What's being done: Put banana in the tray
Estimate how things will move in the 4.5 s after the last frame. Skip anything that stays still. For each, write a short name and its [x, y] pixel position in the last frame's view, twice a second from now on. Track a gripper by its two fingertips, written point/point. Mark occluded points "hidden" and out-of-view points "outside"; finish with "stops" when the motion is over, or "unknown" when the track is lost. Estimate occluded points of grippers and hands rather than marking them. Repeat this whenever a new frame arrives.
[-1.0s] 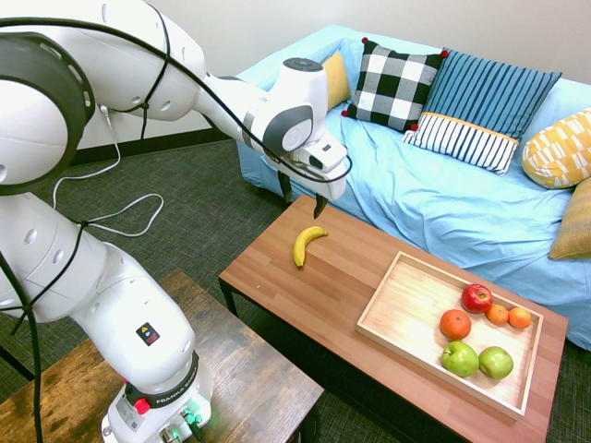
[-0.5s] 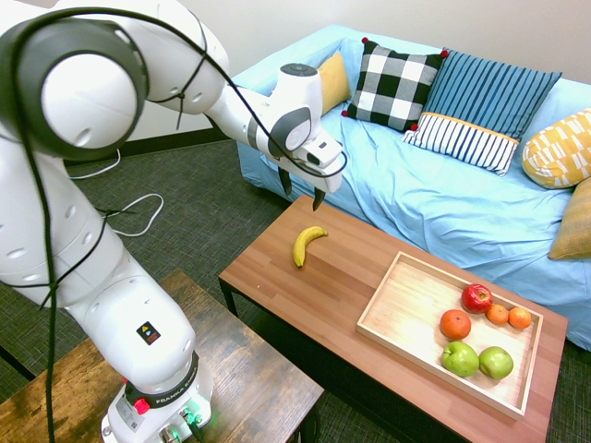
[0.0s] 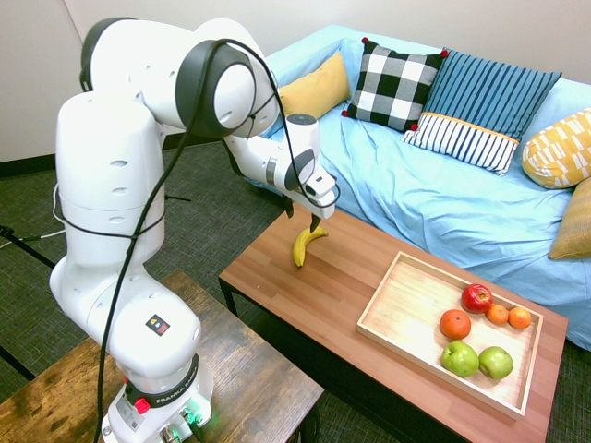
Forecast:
yellow banana: [305, 241] [305, 241] [305, 241] [304, 241] [307, 241] [340, 232] [383, 251] [405, 284] [406, 302] [406, 305]
gripper: [313, 227]/[293, 214] [312, 245]/[294, 232] [316, 247]/[299, 234] [312, 245]/[300, 235] [312, 241]/[306, 237] [339, 226]/[333, 222] [396, 246]/[390, 240] [416, 281]/[410, 275] [415, 301]/[410, 294] [415, 304]/[408, 295]

